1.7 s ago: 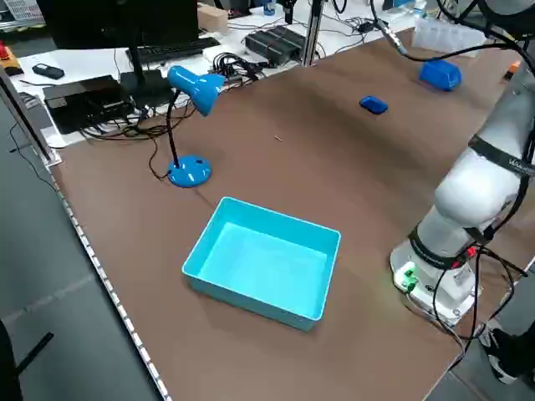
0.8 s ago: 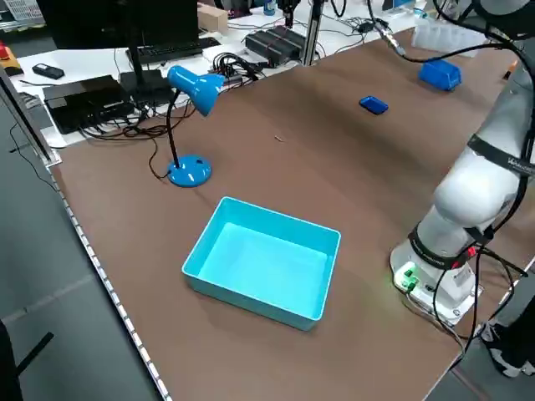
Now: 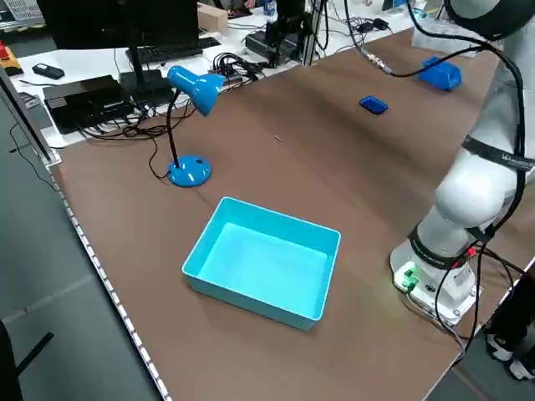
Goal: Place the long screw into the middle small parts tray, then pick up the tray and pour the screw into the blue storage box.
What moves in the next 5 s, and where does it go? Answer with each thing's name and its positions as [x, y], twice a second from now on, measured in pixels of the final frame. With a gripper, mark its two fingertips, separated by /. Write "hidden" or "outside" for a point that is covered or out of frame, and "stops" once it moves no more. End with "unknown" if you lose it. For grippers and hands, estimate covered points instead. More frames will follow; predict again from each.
long metal screw: [278, 139] [278, 139] [278, 139] [278, 139] [278, 139] [278, 139] [278, 139] [279, 138] [279, 138] [283, 132] [304, 105]
left gripper: [273, 68]/[298, 58] [270, 87]/[292, 78] [266, 107]/[286, 98] [267, 121]/[284, 111] [270, 133]/[284, 122] [273, 139]/[284, 128] [275, 142]/[284, 131] [276, 142]/[283, 133] [278, 140]/[282, 134] [282, 133]/[285, 130] [303, 106]/[305, 103]

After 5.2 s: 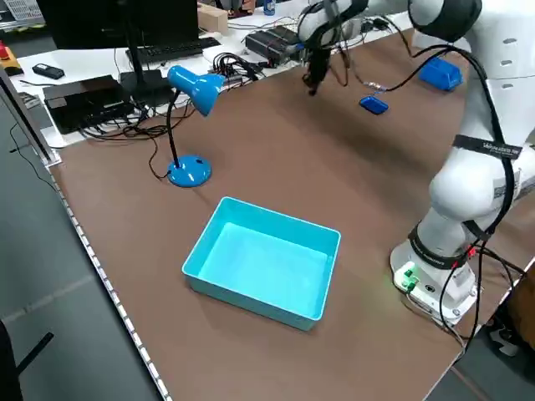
long metal screw: [312, 94] [342, 91] [372, 88] [375, 92] [372, 96] [370, 101] [371, 103] stops
left gripper: [311, 95]/[313, 93] [341, 93]/[343, 90] [371, 90]/[374, 87] [374, 93]/[377, 90] [371, 97]/[374, 95] [366, 96]/[370, 93] [354, 71]/[365, 65] [340, 50]/[357, 41] [318, 42]/[339, 34] [296, 35]/[321, 27] [296, 30]/[321, 23]

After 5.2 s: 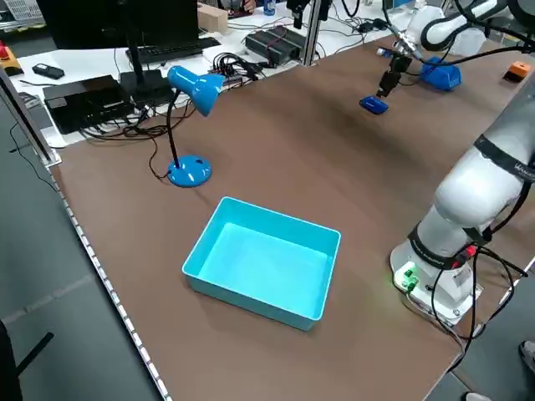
long metal screw: [373, 104] [373, 104] [373, 104] [373, 104] [373, 104] [373, 104] [372, 104] [371, 104] [371, 101] [375, 83] [379, 66]
small blue parts tray: [374, 105] [374, 105] [374, 105] [374, 105] [374, 105] [374, 105] [373, 105] [371, 105] [371, 101] [375, 83] [380, 65]
left gripper: [298, 28]/[324, 21] [296, 28]/[323, 20] [294, 27]/[322, 20] [293, 27]/[321, 19] [293, 27]/[321, 19] [293, 27]/[321, 19] [293, 27]/[320, 19] [292, 27]/[319, 19] [290, 26]/[318, 18] [287, 22]/[314, 14] [284, 18]/[311, 10]
right gripper: [377, 96]/[384, 98] [377, 99]/[383, 101] [377, 101]/[383, 104] [377, 103]/[383, 106] [378, 103]/[383, 106] [379, 103]/[383, 105] [379, 103]/[382, 105] [378, 103]/[381, 105] [378, 99]/[380, 101] [382, 81]/[385, 83] [387, 63]/[390, 65]

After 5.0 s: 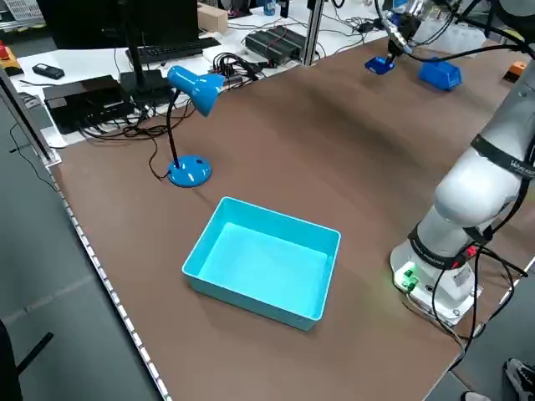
long metal screw: [379, 66] [403, 56] [427, 45] [437, 45] [444, 48] [447, 49] [447, 51] [447, 52] [446, 52] [446, 53] hidden
small blue parts tray: [380, 65] [403, 55] [427, 45] [438, 44] [444, 47] stops
right gripper: [387, 63]/[390, 65] [410, 52]/[412, 54] [433, 41]/[435, 42] [442, 40]/[445, 41] [447, 41]/[451, 42] stops

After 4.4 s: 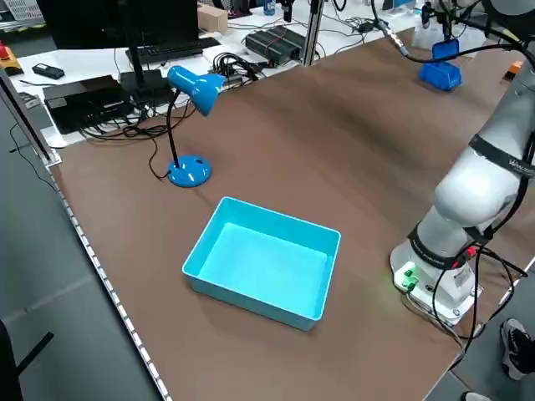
small blue parts tray: [446, 50] [447, 50] [448, 50] [449, 50] [448, 50] [445, 50] [433, 51] [417, 55] [386, 75] [374, 89] [368, 102]
right gripper: [446, 42]/[449, 43] [446, 42]/[450, 43] [447, 43]/[450, 43] [447, 43]/[451, 43] [446, 43]/[450, 43] [444, 43]/[447, 44] [435, 44]/[438, 44] [422, 49]/[425, 50] [391, 72]/[395, 74] [380, 87]/[384, 89] [374, 99]/[378, 101]

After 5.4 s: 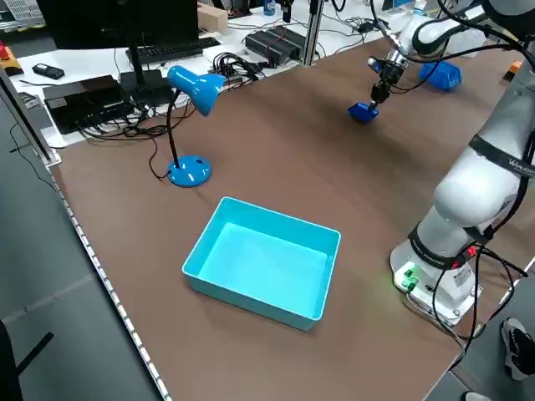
right gripper: [369, 109]/[373, 111] [372, 98]/[378, 100] [375, 87]/[382, 90] [377, 79]/[386, 81] outside outside outside outside outside outside outside

